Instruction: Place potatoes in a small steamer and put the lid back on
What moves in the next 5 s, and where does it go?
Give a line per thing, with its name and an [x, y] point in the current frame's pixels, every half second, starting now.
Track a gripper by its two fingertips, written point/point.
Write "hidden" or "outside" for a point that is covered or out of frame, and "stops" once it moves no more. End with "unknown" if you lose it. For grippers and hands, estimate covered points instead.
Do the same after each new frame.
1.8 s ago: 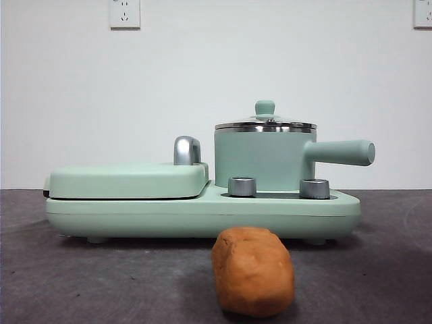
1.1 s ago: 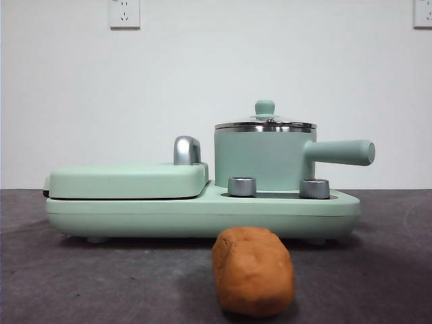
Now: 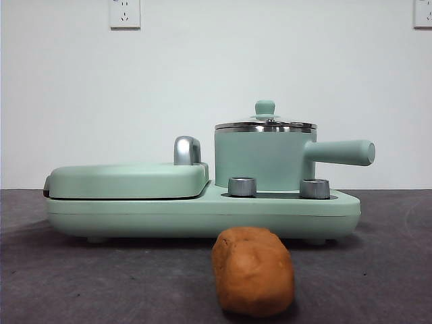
glass lid with green knob: [266, 119] [266, 119] [266, 119] [266, 119] [266, 119] [266, 119] [266, 119] [265, 111] [230, 73] [180, 43] [151, 43]
left gripper: outside outside [151, 8]/[185, 2] [204, 58]/[242, 47] [248, 102]/[288, 90] [250, 109]/[286, 101] [253, 115]/[284, 112] [255, 103]/[278, 101] [220, 60]/[244, 60] [172, 28]/[195, 29] [142, 28]/[166, 30]
right gripper: outside outside outside outside outside outside outside outside outside [274, 62]/[343, 103] [215, 188]/[300, 204]

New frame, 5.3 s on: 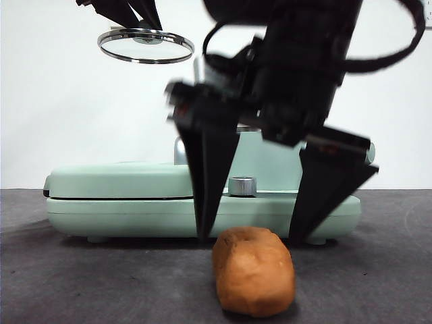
glass lid with green knob: [146, 44] [145, 44] [141, 45] [139, 45] [138, 45] [138, 45] [140, 48] [151, 55] [178, 55] [215, 58] [243, 71]
orange-brown potato: [253, 272] [255, 258] [242, 180] [271, 113] [271, 111] hidden hidden hidden hidden hidden hidden
left gripper: [138, 29]/[161, 31] [137, 29]/[161, 31] [133, 30]/[157, 32] [131, 30]/[155, 32] [130, 30]/[155, 32] [130, 30]/[155, 32] [131, 33]/[156, 35] [142, 40]/[166, 41] [168, 38]/[193, 38] [205, 41]/[230, 40] [233, 58]/[257, 57]
right gripper: [203, 242]/[293, 246] [219, 277]/[287, 255] [214, 192]/[270, 173] [252, 122]/[290, 112] [259, 125]/[288, 118] [258, 148]/[286, 146] [249, 118]/[291, 123] [256, 57]/[302, 71] outside outside outside

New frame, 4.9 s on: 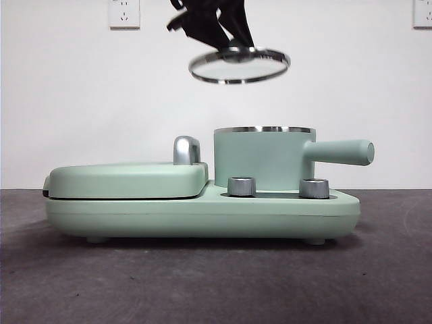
glass lid with green knob: [240, 63] [256, 105] [265, 110] [266, 116] stops
left gripper: [229, 49]/[254, 48] [245, 94]/[270, 93] [255, 101]/[279, 99] [255, 112]/[279, 110] [256, 113]/[280, 112] [257, 114]/[280, 113] [238, 81]/[277, 67] outside outside outside outside

